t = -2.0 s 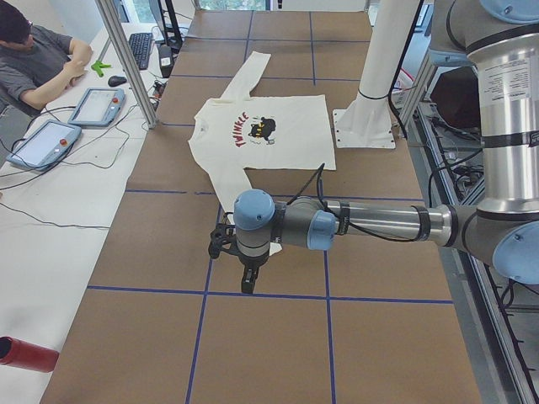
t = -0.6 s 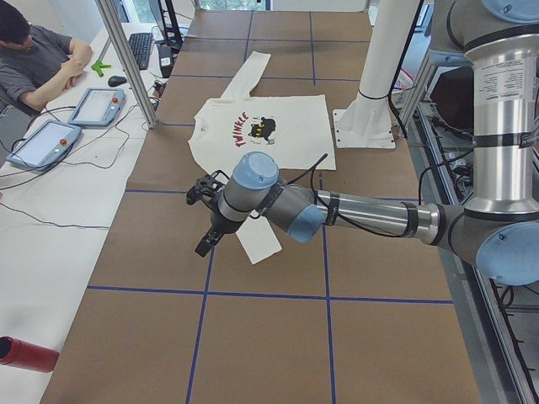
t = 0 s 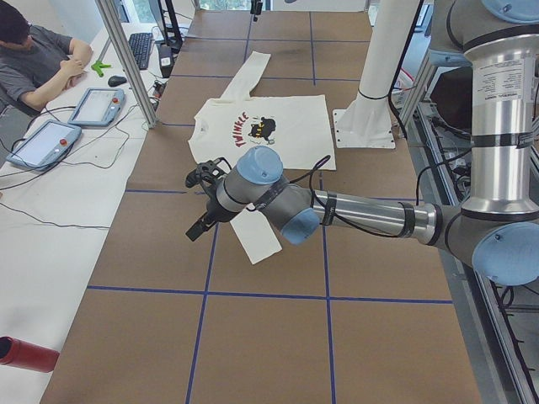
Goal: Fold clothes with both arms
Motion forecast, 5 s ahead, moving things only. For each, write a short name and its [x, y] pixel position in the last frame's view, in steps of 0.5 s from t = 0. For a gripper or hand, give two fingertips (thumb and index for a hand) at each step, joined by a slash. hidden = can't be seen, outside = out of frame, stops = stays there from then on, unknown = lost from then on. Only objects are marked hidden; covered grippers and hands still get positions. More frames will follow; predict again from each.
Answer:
robot's right gripper: [255, 22]/[253, 15] [251, 44]/[250, 38] [255, 52]/[254, 47] [256, 56]/[255, 51] [254, 56]/[254, 55] [249, 54]/[249, 54] [242, 46]/[242, 46] [226, 57]/[226, 57] [207, 80]/[207, 80] [211, 101]/[212, 100] [216, 115]/[216, 115]

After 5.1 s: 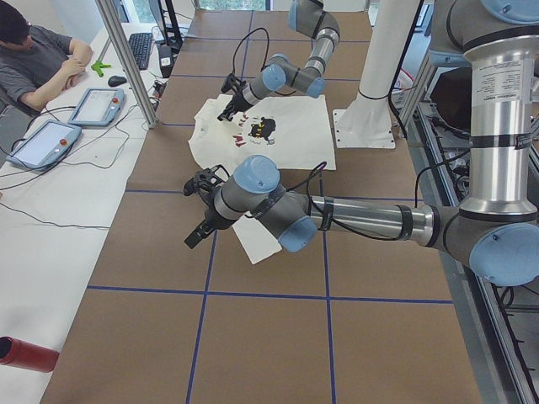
robot's left gripper: [190, 243]/[212, 224] [190, 243]/[212, 224] [190, 243]/[212, 223] [184, 230]/[206, 211] [206, 211]/[224, 194] [227, 225]/[242, 207] [249, 238]/[264, 223] [259, 249]/[274, 234] [265, 252]/[277, 240] [268, 254]/[280, 243] [270, 253]/[280, 244]
robot's right gripper: [219, 119]/[219, 119] [225, 126]/[225, 125] [223, 130]/[227, 120] [207, 109]/[214, 97] [208, 63]/[211, 52] [225, 31]/[221, 22] [237, 19]/[232, 11] stops

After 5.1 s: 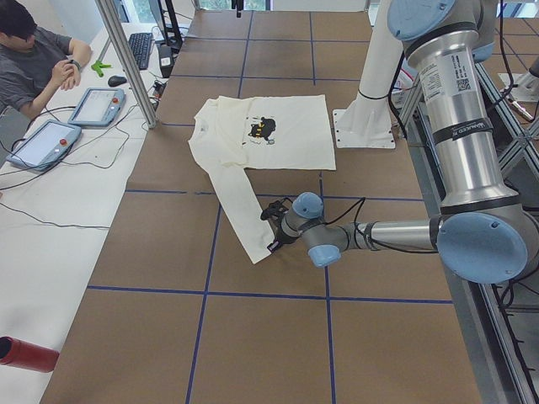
cream long-sleeve shirt with cat print: [256, 148] [256, 145] [257, 142] [258, 138] [260, 135] stops
hand on the left: [70, 61]/[75, 67] [71, 62]/[76, 68] [72, 62]/[77, 68] [73, 63]/[79, 68] [75, 64]/[81, 68] [59, 55]/[62, 56] [35, 42]/[36, 40] [17, 31]/[15, 27] [21, 33]/[20, 29] [25, 35]/[25, 31] [28, 36]/[28, 32]
robot's left gripper: [271, 251]/[278, 245] [271, 239]/[271, 239] [237, 200]/[237, 200] [209, 146]/[209, 145] [206, 106]/[206, 106] [230, 97]/[230, 97] [244, 96]/[244, 95] [245, 93]/[247, 90] [244, 96]/[251, 84] [234, 108]/[244, 96] [218, 126]/[232, 116]
robot's right gripper: [239, 18]/[234, 11] [241, 19]/[236, 11] [247, 17]/[243, 9] [256, 14]/[252, 7] [257, 14]/[253, 6] [257, 13]/[253, 6] [257, 13]/[254, 5] [257, 13]/[253, 5] [254, 14]/[249, 6] [242, 26]/[238, 19] [236, 56]/[232, 46]

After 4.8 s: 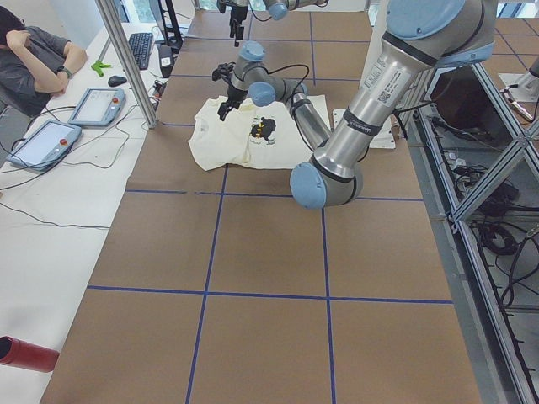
robot's left gripper: [223, 119]/[236, 109] [214, 136]/[229, 124] [215, 147]/[231, 134] [215, 149]/[231, 136] [215, 149]/[231, 136] [215, 150]/[231, 137] [216, 150]/[232, 137] [216, 149]/[232, 136] [216, 148]/[232, 134] [218, 143]/[233, 129] [238, 144]/[248, 126]
robot's right gripper: [237, 46]/[232, 38] [237, 71]/[234, 60] [239, 92]/[236, 78] [236, 104]/[236, 93] [235, 109]/[236, 99] [236, 109]/[236, 102] [234, 101]/[234, 101] [235, 93]/[235, 92] [235, 95]/[234, 89] [235, 96]/[233, 81] [257, 79]/[258, 70]

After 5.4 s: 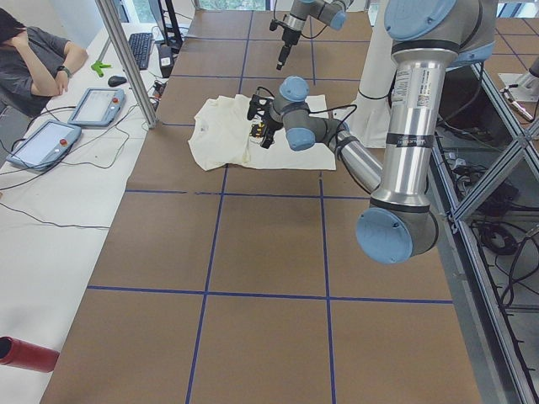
robot's left gripper: [262, 146]/[267, 126] [292, 151]/[292, 135] [321, 162]/[317, 149] [331, 171]/[328, 159] [333, 170]/[330, 160] [334, 171]/[331, 161] [333, 170]/[330, 161] [331, 165]/[331, 165] [331, 160]/[331, 159] [332, 152]/[332, 152] [332, 151]/[332, 151]
robot's right gripper: [278, 71]/[281, 66] [301, 76]/[306, 73] [306, 79]/[312, 76] [306, 79]/[312, 76] [307, 79]/[313, 77] [308, 80]/[313, 77] [308, 80]/[313, 77] [308, 80]/[314, 77] [311, 86]/[317, 82] [319, 91]/[324, 85] [320, 95]/[324, 89]

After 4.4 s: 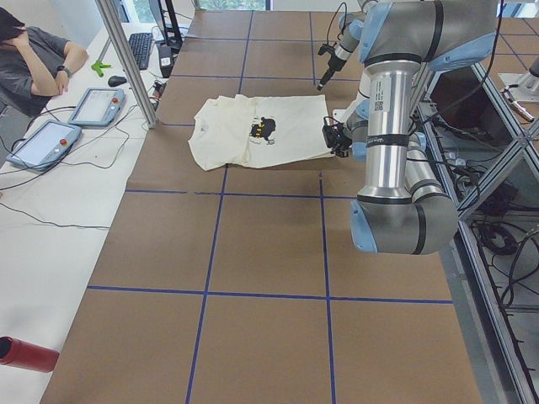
robot's right gripper: [318, 90]/[323, 85] [320, 94]/[324, 88] [321, 96]/[324, 91] [320, 98]/[322, 93] [320, 98]/[321, 92] [320, 100]/[321, 94] [319, 99]/[320, 96] [319, 99]/[320, 95] [319, 99]/[320, 96] [319, 97]/[319, 97] [319, 89]/[319, 89]

